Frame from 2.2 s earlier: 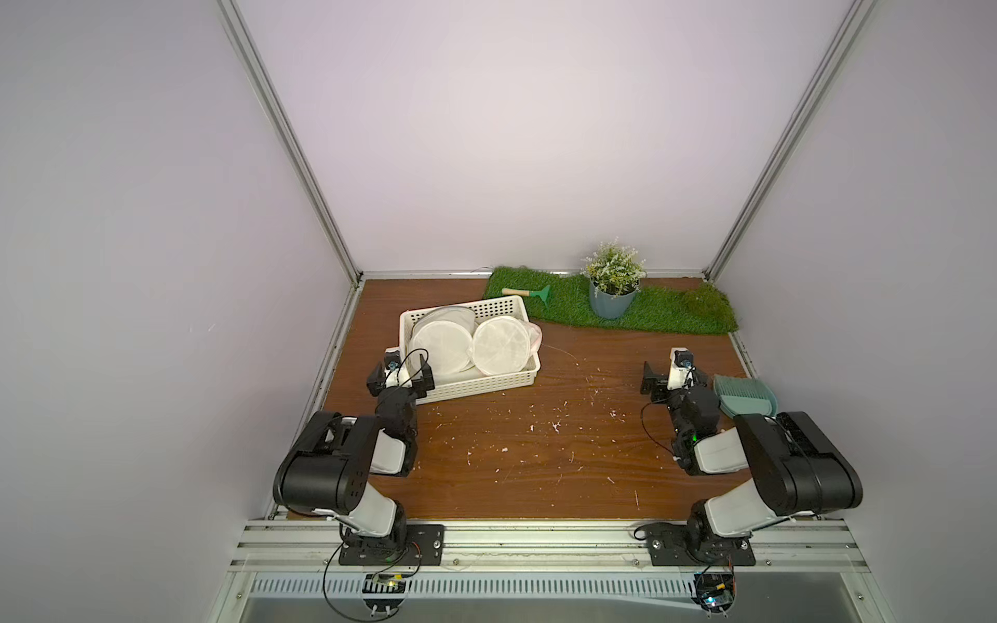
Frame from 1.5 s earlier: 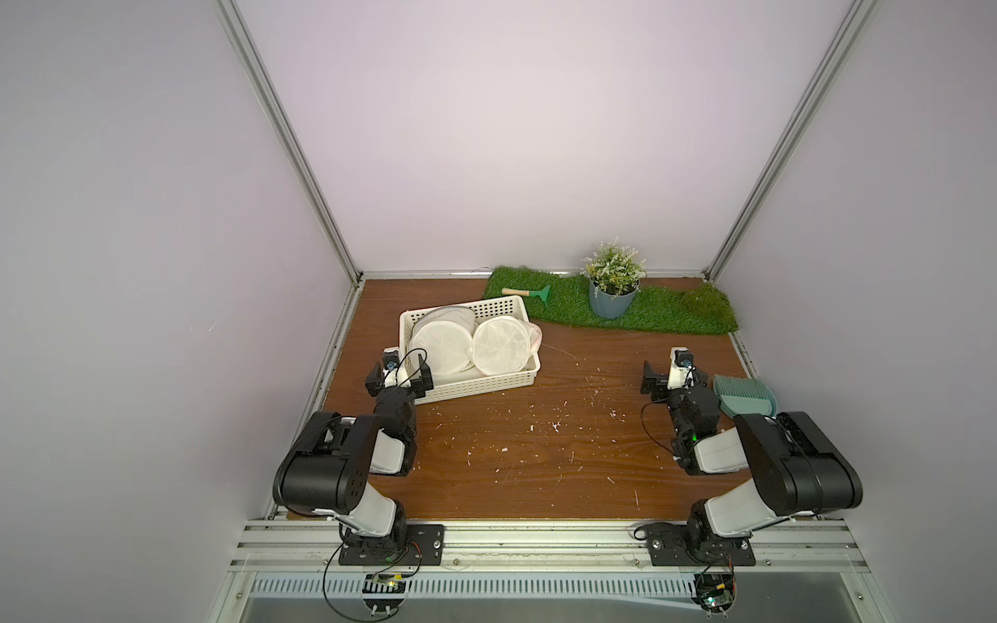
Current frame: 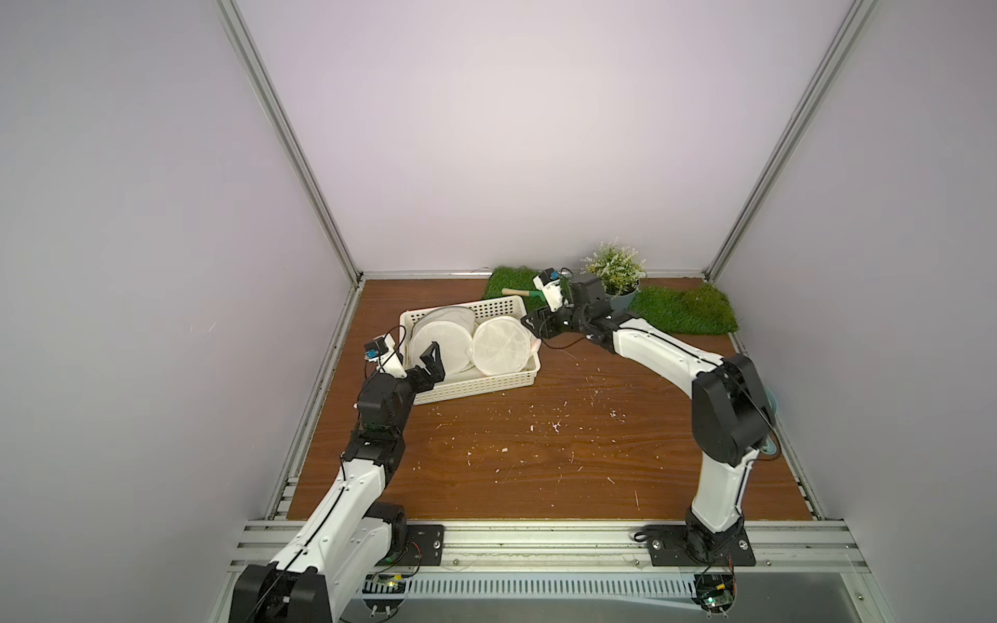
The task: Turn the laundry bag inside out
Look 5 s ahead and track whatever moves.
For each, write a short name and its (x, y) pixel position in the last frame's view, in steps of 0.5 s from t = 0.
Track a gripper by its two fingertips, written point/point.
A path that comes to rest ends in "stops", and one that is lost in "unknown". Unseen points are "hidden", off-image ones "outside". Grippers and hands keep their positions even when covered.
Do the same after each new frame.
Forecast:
white mesh laundry bag with pink trim: (505, 344) (505, 343) (506, 332) (565, 291) (588, 332) (583, 348) (574, 352) (567, 354) (569, 353) (575, 360) (574, 371)
robot's left gripper: (401, 354)/(435, 344) (404, 359)/(437, 349) (423, 347)/(455, 346) (478, 309)/(509, 345) (568, 340)/(583, 382) (577, 349)/(583, 372) (576, 357)/(577, 358) (561, 347)/(561, 348) (557, 335)/(558, 336) (564, 343)/(564, 343) (563, 359)/(563, 359)
robot's right gripper: (522, 319)/(537, 312) (514, 326)/(518, 324) (523, 305)/(523, 305) (600, 258)/(601, 258) (619, 318)/(620, 319) (596, 334)/(596, 334) (591, 330)/(593, 331) (600, 321)/(625, 320) (592, 404)/(619, 375) (589, 373)/(620, 346) (594, 363)/(619, 340)

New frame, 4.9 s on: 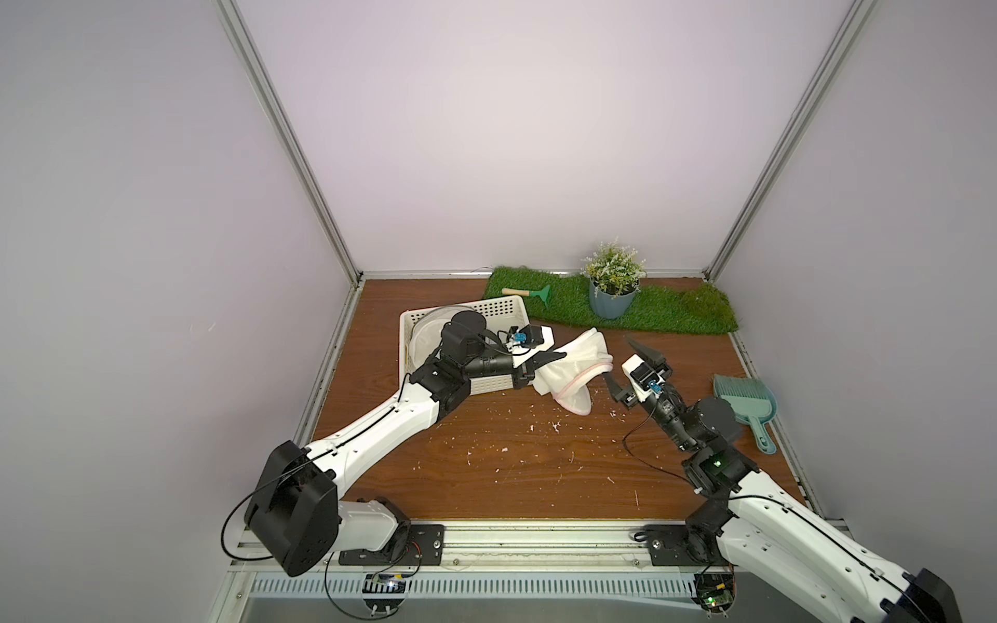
white mesh laundry bag with pink trim: (575, 369) (569, 382) (563, 396) (563, 391) (581, 362) (590, 346) (586, 351) (581, 365) (575, 384) (569, 404) (564, 424)
robot's left gripper: (564, 353)/(564, 354) (561, 372)/(561, 373) (560, 389)/(559, 390) (563, 380)/(559, 396) (536, 330)/(548, 378) (553, 347)/(568, 386) (569, 351)/(576, 367) (569, 355)/(569, 356) (571, 340)/(571, 341) (575, 328)/(582, 354) (564, 352)/(570, 379)
robot's right gripper: (596, 362)/(623, 338) (584, 377)/(597, 353) (574, 386)/(581, 366) (572, 381)/(572, 381) (595, 372)/(595, 371) (606, 351)/(606, 350) (601, 357)/(602, 357) (607, 354)/(607, 354) (594, 378)/(594, 377) (591, 404)/(591, 404) (589, 415)/(589, 415)

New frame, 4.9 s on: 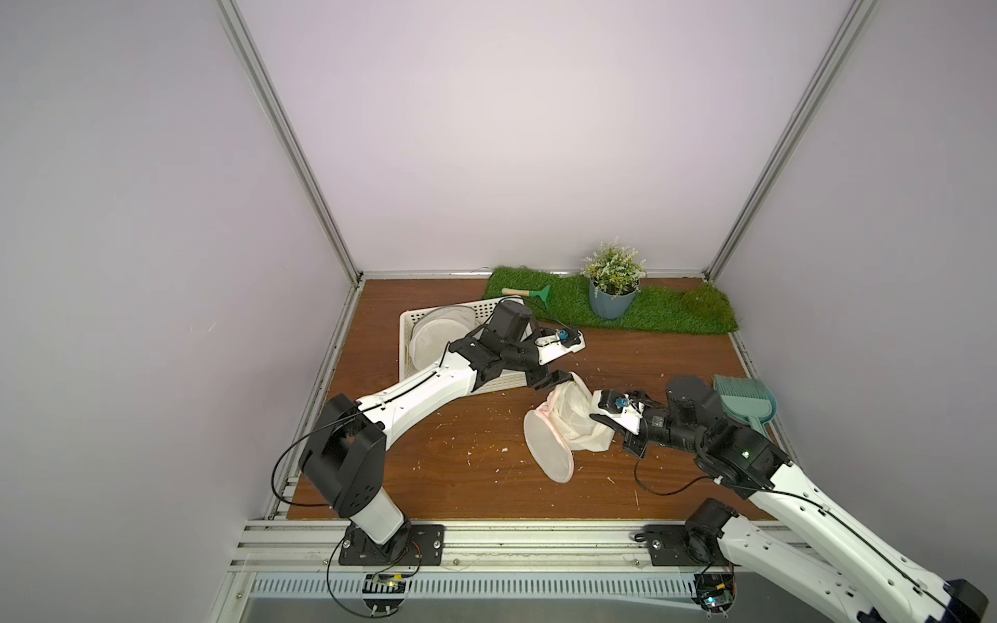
white mesh laundry bag with pink trim: (565, 424) (558, 424) (556, 422) (558, 413) (560, 403) (562, 394) (559, 398) (556, 400) stops
robot's left gripper: (567, 349)/(573, 376) (551, 352)/(557, 373) (536, 359)/(543, 379) (525, 369)/(533, 388) (500, 336)/(513, 358) (536, 343)/(541, 380) (556, 364)/(551, 393) (553, 378)/(548, 399) (549, 391)/(548, 393) stops
robot's right gripper: (590, 414)/(590, 413) (585, 415)/(585, 414) (582, 413)/(582, 412) (587, 403)/(587, 402) (592, 396)/(592, 395) (580, 409)/(580, 408) (576, 411)/(576, 410) (570, 409)/(570, 408) (569, 401)/(570, 400) (583, 390)/(599, 369) (580, 416)/(590, 407)

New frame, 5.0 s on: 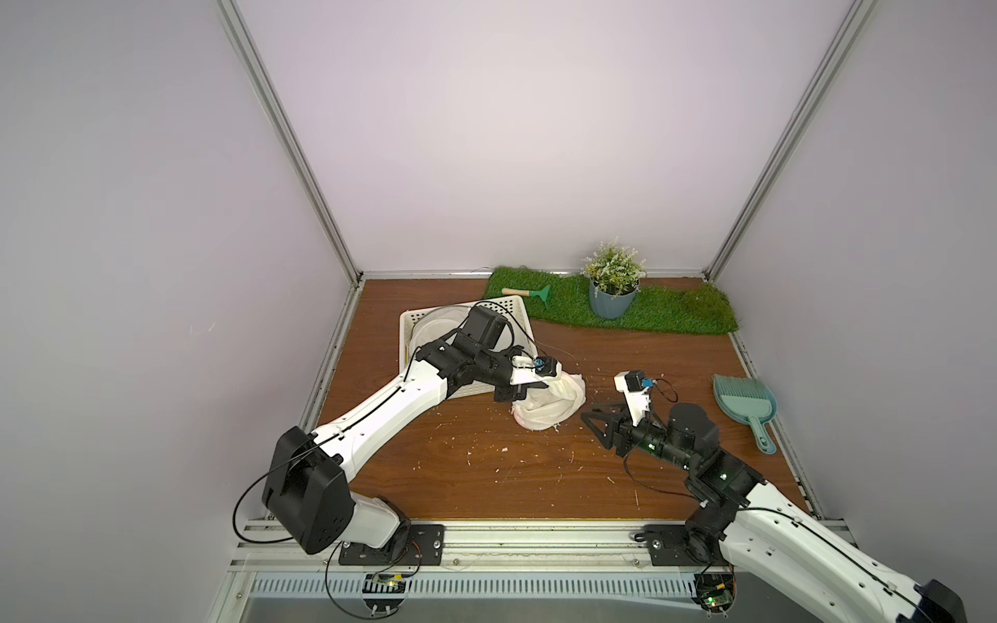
white mesh laundry bag with pink trim: (550, 399) (548, 397) (549, 395) (551, 393) (553, 391) (556, 386) (541, 389) (565, 386) (561, 356) (564, 352) (569, 343)
robot's left gripper: (547, 385)/(547, 386) (548, 382)/(548, 384) (549, 377)/(549, 378) (549, 375)/(549, 376) (546, 376)/(546, 378) (543, 384)/(543, 385) (545, 381)/(545, 382) (546, 358)/(546, 359) (544, 342)/(544, 342) stops
robot's right gripper: (580, 416)/(590, 407) (572, 404)/(577, 399) (573, 402)/(580, 396) (569, 402)/(575, 398) (586, 386)/(586, 386) (592, 348)/(592, 348) (569, 359)/(578, 352) (594, 363)/(613, 355) (609, 353)/(622, 348) (589, 351)/(598, 345) (602, 334)/(602, 334)

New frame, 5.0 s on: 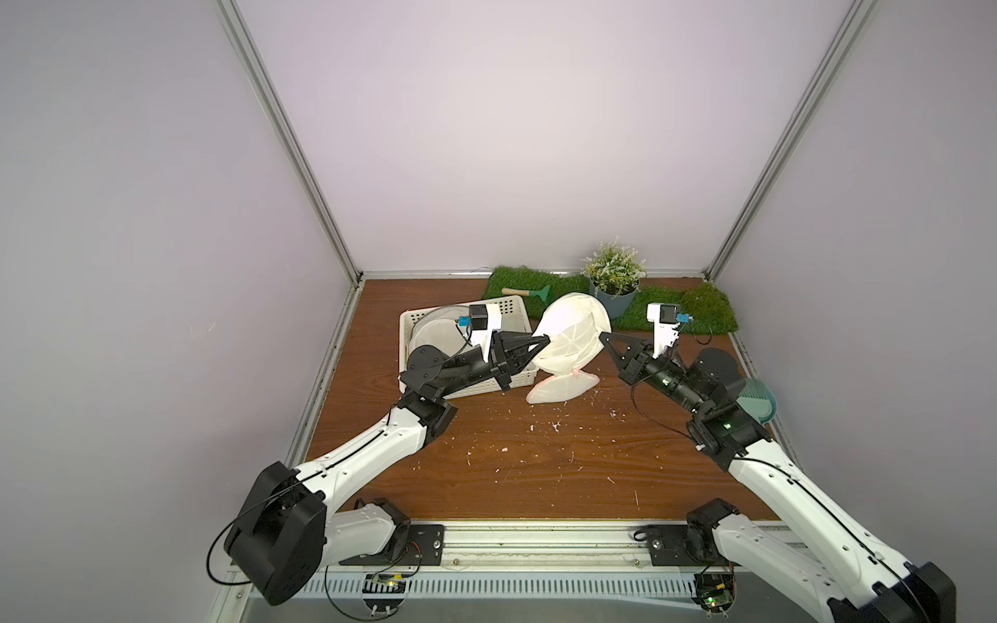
white mesh laundry bag with pink trim: (569, 343) (564, 352) (560, 353) (556, 354) (551, 355) (557, 378) (561, 391) (561, 392) (561, 392) (561, 387) (562, 377)
robot's left gripper: (548, 337)/(548, 338) (553, 347)/(553, 348) (553, 340)/(553, 341) (552, 341)/(552, 342) (540, 344)/(540, 345) (542, 368)/(542, 369) (540, 381)/(539, 382) stops
robot's right gripper: (602, 334)/(602, 334) (594, 336)/(596, 336) (606, 349)/(623, 336) (608, 367)/(628, 346) (603, 388)/(620, 371) (601, 346)/(612, 330) (598, 363)/(597, 349) (600, 366)/(596, 355) (596, 364)/(594, 360) (597, 349)/(597, 349) (605, 334)/(605, 333)

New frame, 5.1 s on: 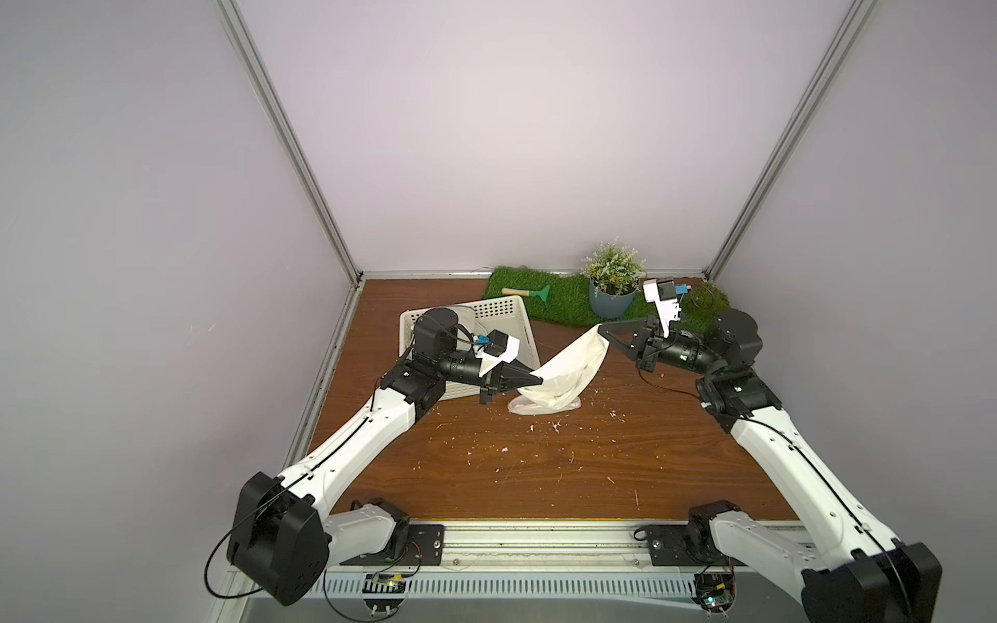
white mesh laundry bag with pink trim: (562, 375) (555, 402) (565, 350) (560, 351) (557, 353) (554, 362) (551, 373) (552, 385) (555, 391) (558, 389) (562, 386)
robot's left gripper: (540, 379)/(540, 381) (547, 374)/(547, 375) (546, 351)/(546, 352) (547, 344)/(547, 345) (548, 339)/(548, 340) (551, 344)/(551, 345) (552, 364)/(552, 365) (550, 375)/(549, 376) (547, 369)/(547, 370) (548, 354)/(548, 364) (537, 322)/(541, 348)
robot's right gripper: (602, 326)/(602, 326) (581, 352)/(582, 352) (604, 350)/(619, 345) (600, 351)/(611, 336) (567, 345)/(573, 334) (569, 339)/(582, 317) (568, 364)/(581, 334) (569, 383)/(576, 354) (575, 389)/(577, 372) (575, 383)/(576, 382) (573, 385)/(573, 384)

